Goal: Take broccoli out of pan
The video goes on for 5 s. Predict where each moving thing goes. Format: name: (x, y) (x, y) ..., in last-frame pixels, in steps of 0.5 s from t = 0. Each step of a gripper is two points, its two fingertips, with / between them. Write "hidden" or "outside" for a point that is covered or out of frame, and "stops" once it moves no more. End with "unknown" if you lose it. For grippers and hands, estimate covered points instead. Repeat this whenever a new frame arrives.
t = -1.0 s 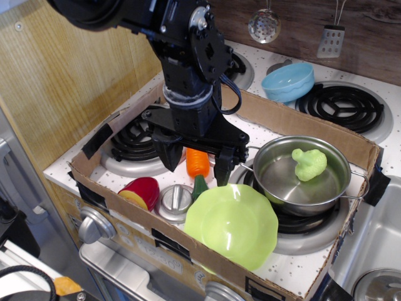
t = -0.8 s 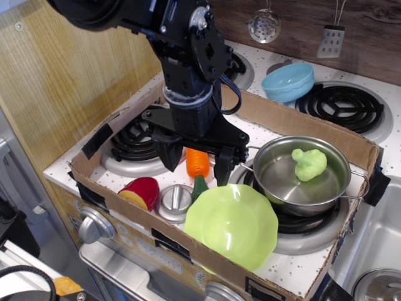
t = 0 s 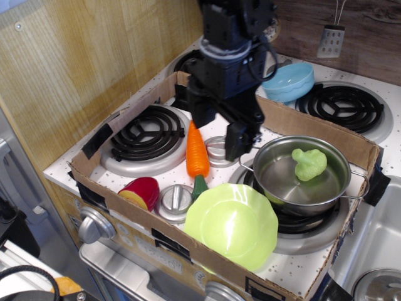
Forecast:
light green toy broccoli: (310, 164) (310, 164) (310, 164) (310, 164) (310, 164) (302, 155) (286, 134) (213, 128) (159, 140) (150, 158) (170, 167)
black robot gripper: (199, 127)/(231, 161) (244, 136)/(269, 173) (284, 152)/(310, 189) (286, 153)/(310, 187) (291, 160)/(310, 185) (288, 153)/(295, 165) (272, 130)/(278, 142) (198, 125)/(205, 137) (142, 139)/(149, 151) (134, 152)/(142, 164) (122, 118)/(145, 154)

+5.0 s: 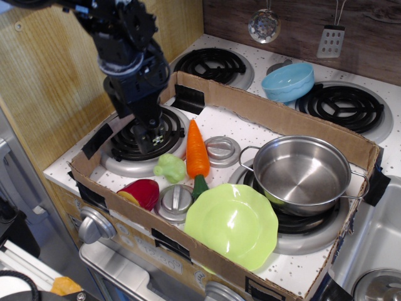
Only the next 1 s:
black robot gripper: (122, 118)/(145, 154) (125, 91)/(146, 127) (125, 90)/(146, 126)

